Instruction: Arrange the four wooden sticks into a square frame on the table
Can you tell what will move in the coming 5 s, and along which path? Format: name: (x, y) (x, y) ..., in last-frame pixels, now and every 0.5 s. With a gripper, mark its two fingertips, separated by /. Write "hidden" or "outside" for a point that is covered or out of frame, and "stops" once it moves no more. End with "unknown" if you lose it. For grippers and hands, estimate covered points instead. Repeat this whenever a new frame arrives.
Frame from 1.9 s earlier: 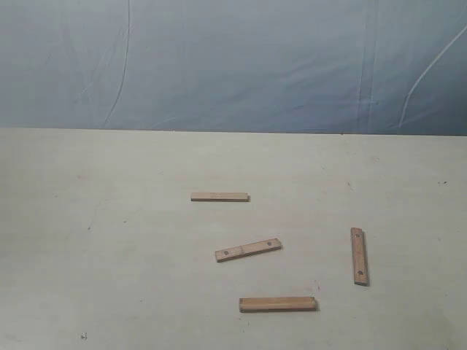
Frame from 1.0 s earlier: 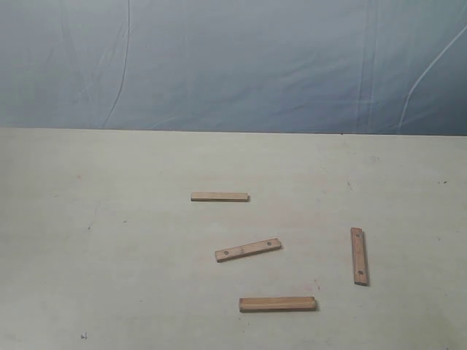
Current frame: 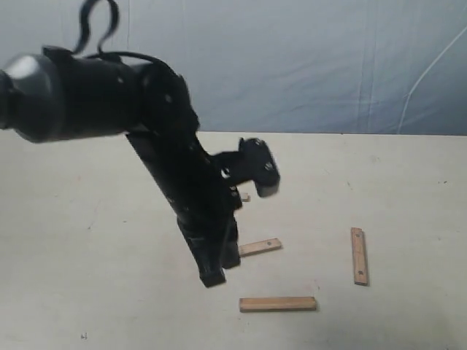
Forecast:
thick plain wooden stick: (277, 304) (277, 304) (274, 295) (256, 257) (242, 261) (231, 267) (230, 277) (186, 234) (181, 246) (179, 251) (179, 251)
wooden stick with two dots: (248, 250) (248, 250) (248, 250) (248, 250) (248, 250) (248, 250) (249, 251) (212, 216) (207, 228) (204, 233) (204, 233)
robot's left gripper: (231, 252)/(233, 265) (273, 290)/(278, 331) (279, 297)/(286, 322) (240, 227)/(253, 235) (221, 258)/(237, 258) (222, 265)/(238, 262) (221, 270)/(236, 267) (182, 229)/(197, 229) (171, 248)/(185, 248) (124, 184)/(124, 184) (3, 157)/(3, 157)

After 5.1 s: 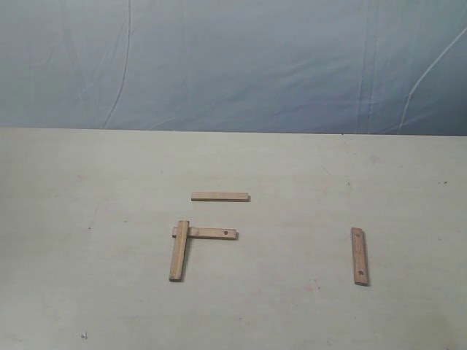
robot's right gripper: outside outside outside (335, 73)/(335, 73) (271, 135)/(271, 135) (216, 193)/(225, 179) (209, 205)/(222, 187) (196, 204)/(216, 186) (200, 205)/(216, 191) (214, 199)/(223, 193) (224, 172)/(236, 169)

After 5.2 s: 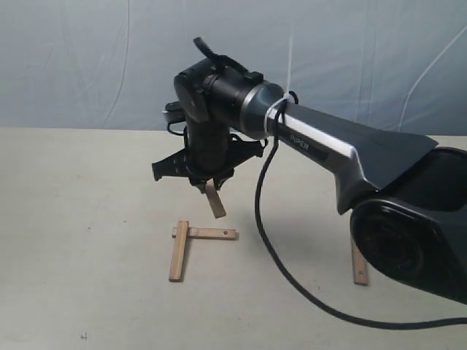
thick plain wooden stick: (179, 251) (177, 247) (187, 222) (250, 219) (321, 256) (336, 277) (291, 232) (232, 208) (199, 232) (201, 238) (201, 238)
wooden stick with two dots: (204, 233) (205, 233) (212, 205) (255, 194) (305, 230) (313, 257) (284, 216) (244, 195) (220, 218) (222, 223) (222, 223)
plain wooden stick: (211, 192) (222, 235) (240, 220) (298, 194) (344, 213) (341, 235) (314, 213) (274, 209) (244, 236) stops
wooden stick with two dots: (359, 256) (359, 256) (359, 256) (359, 256) (359, 256) (360, 261) (318, 234) (258, 227) (220, 252) (224, 258) (224, 258)
robot's right gripper: (202, 191)/(216, 187) (216, 243)/(231, 242) (222, 235)/(236, 236) (290, 178)/(302, 169) (329, 219)/(332, 207) (331, 244)/(330, 232) (318, 239)/(317, 228) (268, 217)/(282, 216) (237, 234)/(250, 235) (277, 198)/(278, 198) (435, 221)/(435, 221)

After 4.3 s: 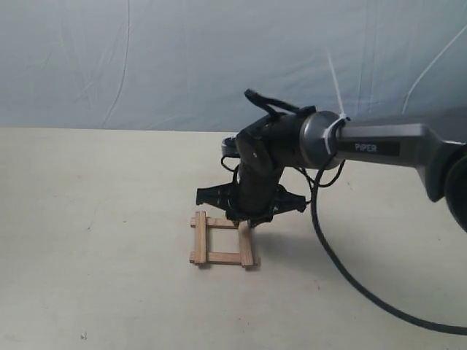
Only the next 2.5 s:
robot's right gripper: (237, 224)/(253, 225) (376, 213)/(376, 213) outside outside outside outside

